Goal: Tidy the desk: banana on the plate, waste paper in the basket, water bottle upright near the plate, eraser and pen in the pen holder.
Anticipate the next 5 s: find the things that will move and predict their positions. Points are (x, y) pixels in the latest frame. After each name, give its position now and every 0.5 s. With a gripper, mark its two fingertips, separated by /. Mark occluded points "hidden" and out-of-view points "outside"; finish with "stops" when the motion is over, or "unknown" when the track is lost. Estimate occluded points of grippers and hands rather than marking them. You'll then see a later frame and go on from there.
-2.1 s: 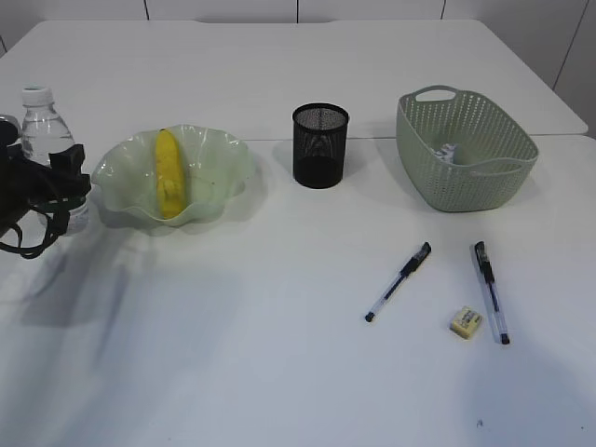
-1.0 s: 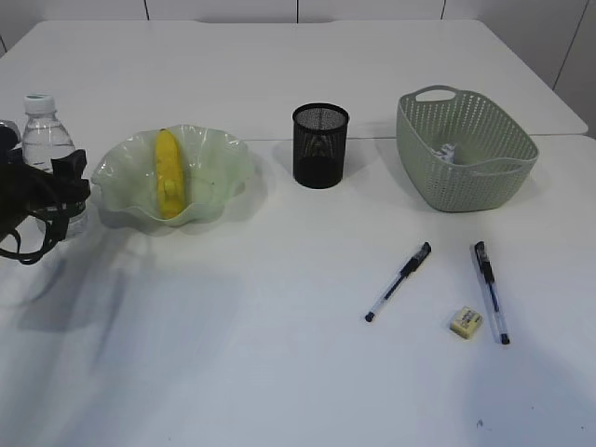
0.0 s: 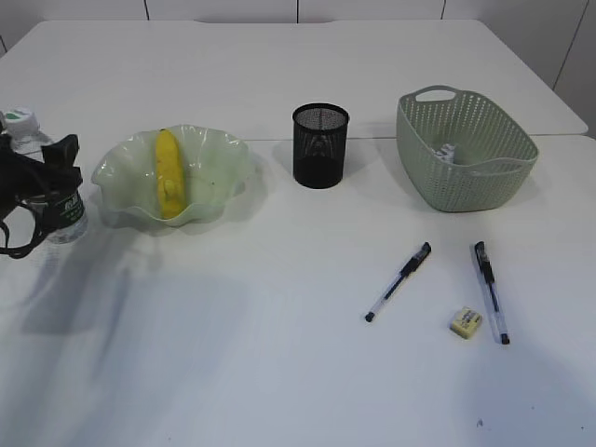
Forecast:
robot's left gripper: (26, 139)/(70, 141) (16, 120)/(61, 123) outside/(40, 102) outside/(5, 54) outside outside outside stops
robot's right gripper: outside outside outside outside outside outside outside outside (553, 76)/(578, 77) (540, 161)/(562, 155) (542, 166)/(562, 157)

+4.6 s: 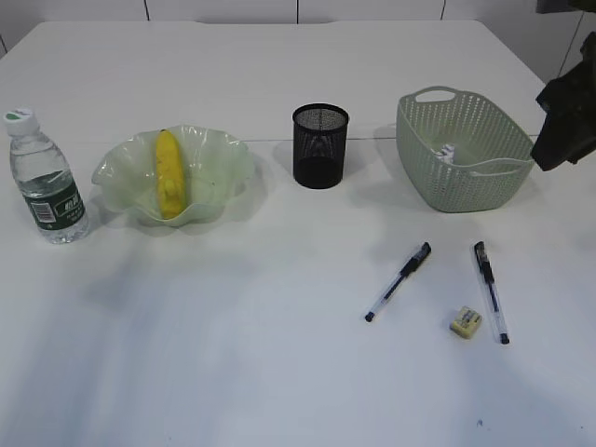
robot's right gripper: (541, 161)/(562, 155) (541, 166)/(563, 157) (493, 203)/(521, 190) (484, 250)/(506, 234) (477, 247)/(499, 234) (482, 291)/(503, 275) (462, 308)/(479, 288) (462, 304)/(479, 283) (464, 313)/(481, 291) (461, 327)/(478, 305) (459, 329)/(476, 308)

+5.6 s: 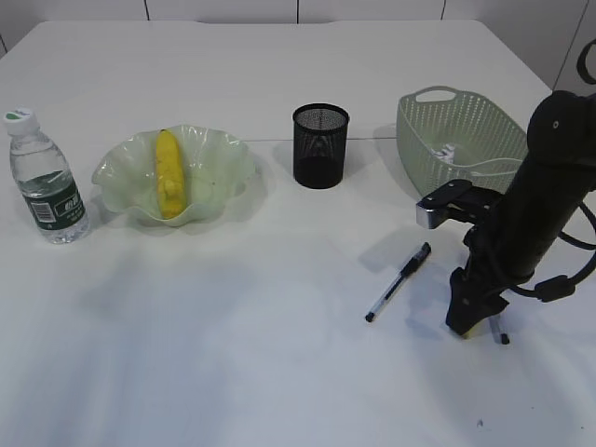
robot's right gripper: (458, 327)/(475, 305) (457, 328)/(474, 306) (452, 335)/(469, 314) (453, 335)/(471, 314) (459, 336)/(476, 314) (463, 332)/(479, 309) (460, 335)/(477, 313) (462, 335)/(476, 317) (464, 332)/(474, 320) (457, 332)/(468, 321) (439, 304)/(450, 296)

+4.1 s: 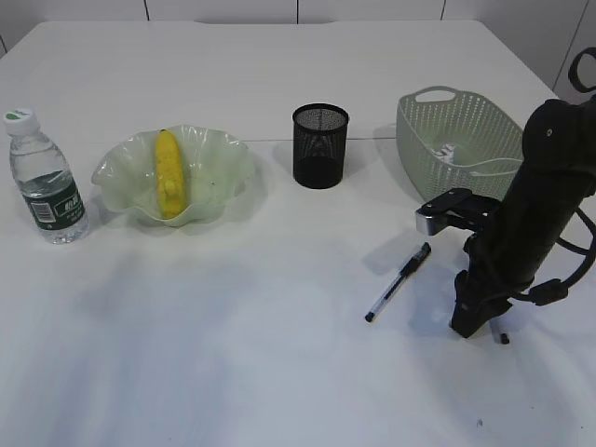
robot's right gripper: (464, 332)/(474, 320) (451, 329)/(463, 319) (429, 291)/(442, 283) (384, 206)/(397, 203) (359, 124)/(373, 123) (350, 69)/(365, 70) (344, 61)/(359, 62) (336, 62)/(350, 62) (324, 91)/(337, 89) (308, 91)/(321, 87) (315, 99)/(328, 93)

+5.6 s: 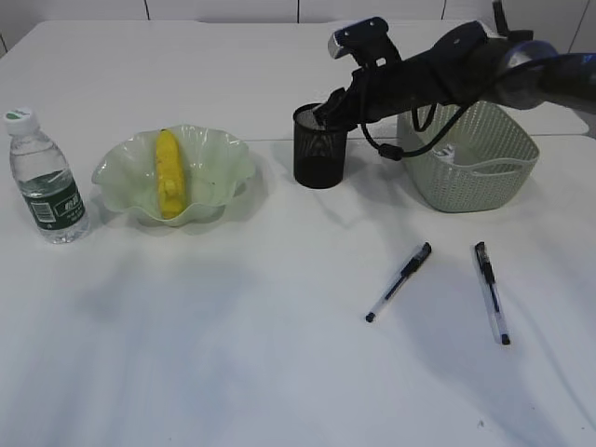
robot's right gripper: (320, 118)/(333, 111) (320, 123)/(333, 115) (321, 121)/(334, 114) (315, 114)/(335, 105) (310, 77)/(332, 68) (338, 59)/(360, 50) (335, 69)/(355, 60) (347, 62)/(369, 59) (380, 38)/(405, 37) (425, 38)/(453, 39) (461, 42)/(495, 45)

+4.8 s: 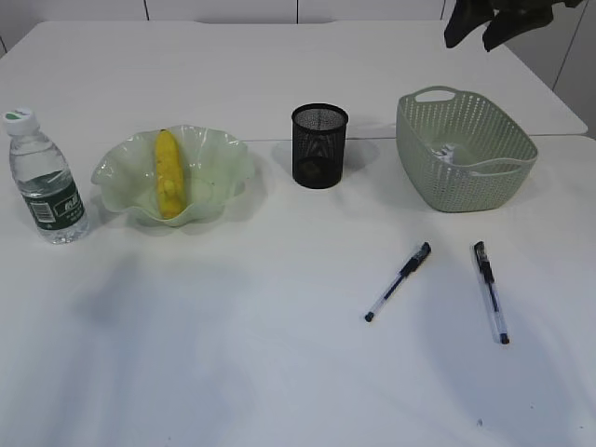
robot's right gripper: (450, 42)/(482, 44) (472, 38)/(507, 41) (491, 70)/(529, 73) (500, 108)/(538, 110) (501, 185)/(540, 187) (477, 228)/(513, 232) (472, 248)/(508, 252) stops

